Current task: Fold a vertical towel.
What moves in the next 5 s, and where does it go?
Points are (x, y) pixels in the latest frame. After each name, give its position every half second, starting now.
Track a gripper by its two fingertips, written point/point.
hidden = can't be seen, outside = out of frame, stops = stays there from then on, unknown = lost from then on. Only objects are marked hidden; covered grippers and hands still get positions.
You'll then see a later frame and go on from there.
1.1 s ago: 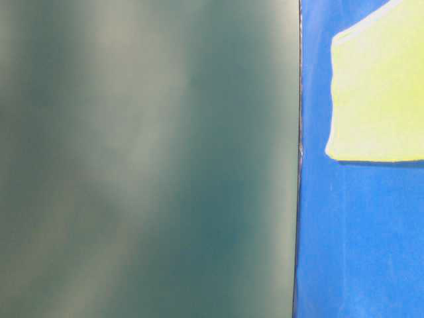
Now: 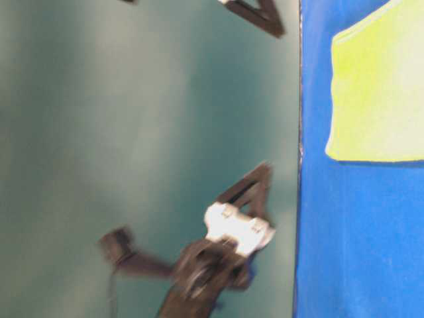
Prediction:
yellow towel: (383, 87) (383, 87) (382, 86) (377, 87) (372, 89) (360, 87) (344, 85) (357, 81) (391, 77) stops
robot's left gripper: (261, 183)/(272, 162) (314, 160)/(330, 135) (345, 146)/(349, 142) (344, 141)/(347, 137) (314, 147)/(317, 143) (295, 145)/(297, 141) (243, 153)/(245, 150) (289, 152)/(293, 151) (388, 149)/(396, 149) (395, 146)/(406, 145) (423, 149)/outside
robot's right gripper: (289, 40)/(277, 25) (346, 57)/(328, 40) (343, 52)/(335, 45) (341, 53)/(334, 46) (313, 54)/(307, 47) (296, 59)/(290, 52) (244, 48)/(240, 43) (288, 4)/(283, 5) outside outside outside

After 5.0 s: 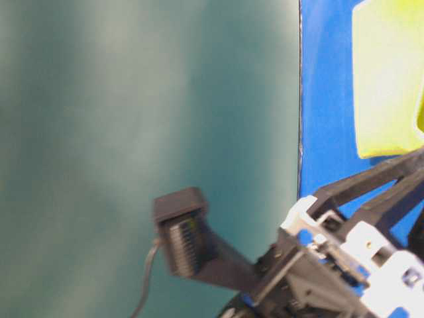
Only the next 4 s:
robot's left gripper: outside (251, 186)/(267, 200) (89, 291)/(78, 315) outside outside stops

